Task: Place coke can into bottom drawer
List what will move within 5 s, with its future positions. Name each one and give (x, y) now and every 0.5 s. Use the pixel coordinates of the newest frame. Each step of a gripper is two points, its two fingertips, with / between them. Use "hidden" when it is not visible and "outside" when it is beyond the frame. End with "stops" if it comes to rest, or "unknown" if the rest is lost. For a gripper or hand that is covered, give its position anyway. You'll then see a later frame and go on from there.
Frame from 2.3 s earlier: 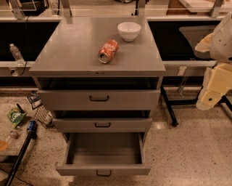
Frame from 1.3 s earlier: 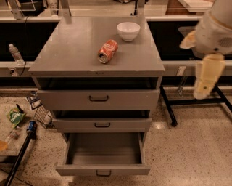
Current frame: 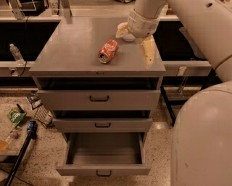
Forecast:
red coke can: (108, 51) (108, 51) (108, 51) (108, 51) (108, 51) (108, 51) (109, 51) (110, 49) (115, 43) (119, 45) (125, 57)
robot gripper with yellow fingers: (116, 37)/(148, 68) (108, 35)/(142, 64) (95, 32)/(136, 58) (86, 36)/(128, 54) (85, 34)/(124, 49) (90, 37)/(124, 51) (97, 42)/(121, 54) (105, 43)/(120, 53) (110, 37)/(124, 48) (116, 38)/(129, 51) (123, 49)/(133, 65)

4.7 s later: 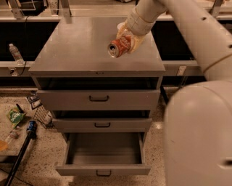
red coke can: (121, 46) (127, 63) (129, 78) (130, 93) (130, 106) (131, 121) (128, 131) (128, 131) (127, 133) (122, 141) (117, 147)
robot gripper with yellow fingers: (117, 39)/(130, 52) (125, 55)/(135, 71) (129, 70)/(137, 88) (132, 86)/(137, 104) (133, 100)/(136, 117) (134, 115)/(135, 132) (130, 125)/(132, 142) (131, 125)/(131, 141) (129, 128)/(130, 143) (125, 135)/(124, 151) (120, 142)/(120, 157)

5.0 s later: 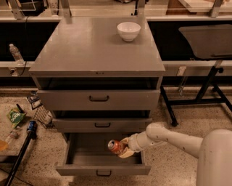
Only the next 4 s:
red coke can: (117, 147) (113, 149) (112, 151) (111, 154) (110, 154) (110, 154) (111, 153) (111, 154) (113, 156)
robot gripper with yellow fingers: (120, 142)/(120, 157) (117, 143)/(116, 158) (116, 145)/(115, 159) (114, 147)/(114, 161) (114, 148)/(114, 162) (114, 148)/(114, 161) (115, 147)/(115, 161) (116, 145)/(115, 161) (119, 141)/(117, 163)

